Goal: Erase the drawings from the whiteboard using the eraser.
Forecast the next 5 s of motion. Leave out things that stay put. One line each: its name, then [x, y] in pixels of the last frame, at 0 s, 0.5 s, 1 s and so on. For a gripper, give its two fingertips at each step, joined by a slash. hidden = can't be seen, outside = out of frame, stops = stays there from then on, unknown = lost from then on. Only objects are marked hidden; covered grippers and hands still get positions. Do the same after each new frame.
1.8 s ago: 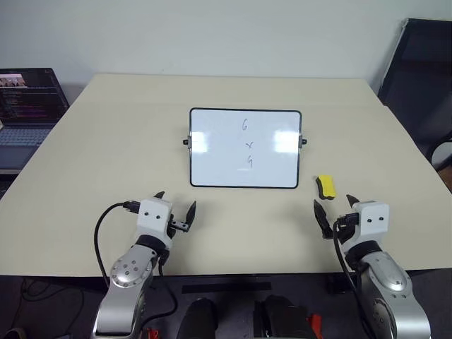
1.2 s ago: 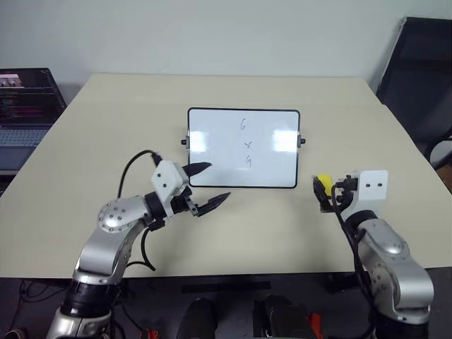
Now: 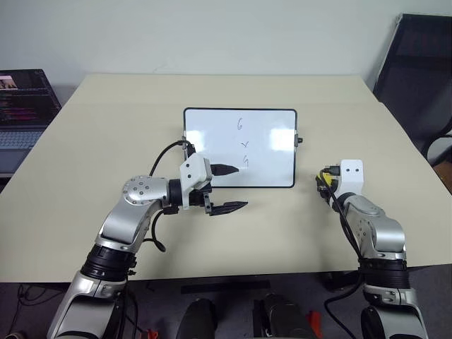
yellow and black eraser: [326, 184] [306, 164] [263, 130] [244, 119] [244, 124] [244, 130] [258, 122] [273, 165] [263, 156] [250, 146] [252, 150]
left gripper: [239, 170]/[248, 203] [211, 155]/[230, 179] [191, 141]/[216, 158] [190, 138]/[215, 154] [192, 138]/[217, 154] [194, 138]/[219, 155] [186, 143]/[212, 163] [184, 153]/[209, 171] [188, 155]/[212, 173] [194, 155]/[217, 174] [196, 157]/[219, 178]
right gripper: [316, 177]/[333, 176] [294, 160]/[310, 156] [253, 130]/[267, 123] [235, 121]/[249, 113] [236, 127]/[249, 118] [236, 132]/[249, 124] [244, 122]/[261, 114] [257, 162]/[274, 156] [250, 155]/[266, 148] [241, 148]/[254, 139] [243, 152]/[257, 143]

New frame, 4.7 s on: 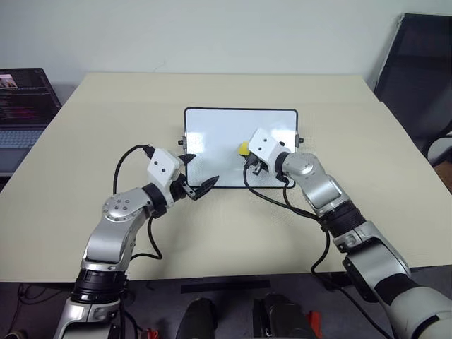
yellow and black eraser: [248, 151] [256, 149] [265, 146] [273, 162] [264, 165] [255, 168] [251, 174] [254, 174] [297, 183] [321, 184] [327, 184]
left gripper: [196, 155]/[219, 176] [195, 159]/[218, 180] [192, 165]/[214, 185] [187, 169]/[210, 189] [191, 169]/[213, 190] [195, 169]/[216, 191] [198, 170]/[218, 192] [198, 171]/[219, 193] [223, 173]/[238, 203] [261, 175]/[268, 209] [271, 176]/[275, 211]
right gripper: [240, 154]/[253, 144] [246, 150]/[260, 142] [253, 146]/[268, 139] [256, 157]/[274, 153] [251, 163]/[266, 157] [245, 169]/[258, 161] [243, 177]/[255, 167] [246, 178]/[258, 168] [287, 181]/[302, 177] [311, 179]/[328, 177] [312, 178]/[339, 175]

